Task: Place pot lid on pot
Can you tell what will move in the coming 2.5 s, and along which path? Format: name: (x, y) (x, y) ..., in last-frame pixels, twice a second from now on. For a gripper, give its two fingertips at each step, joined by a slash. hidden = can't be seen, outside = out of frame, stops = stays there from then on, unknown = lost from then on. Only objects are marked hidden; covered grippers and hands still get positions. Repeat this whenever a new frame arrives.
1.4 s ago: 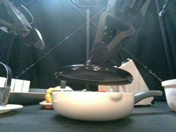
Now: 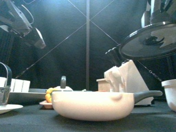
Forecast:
black-rimmed glass pot lid: (153, 41) (172, 62) (171, 75) (171, 77) (172, 78) (172, 79)
right gripper: (156, 32)/(149, 36) (175, 52)/(169, 55) outside outside outside outside

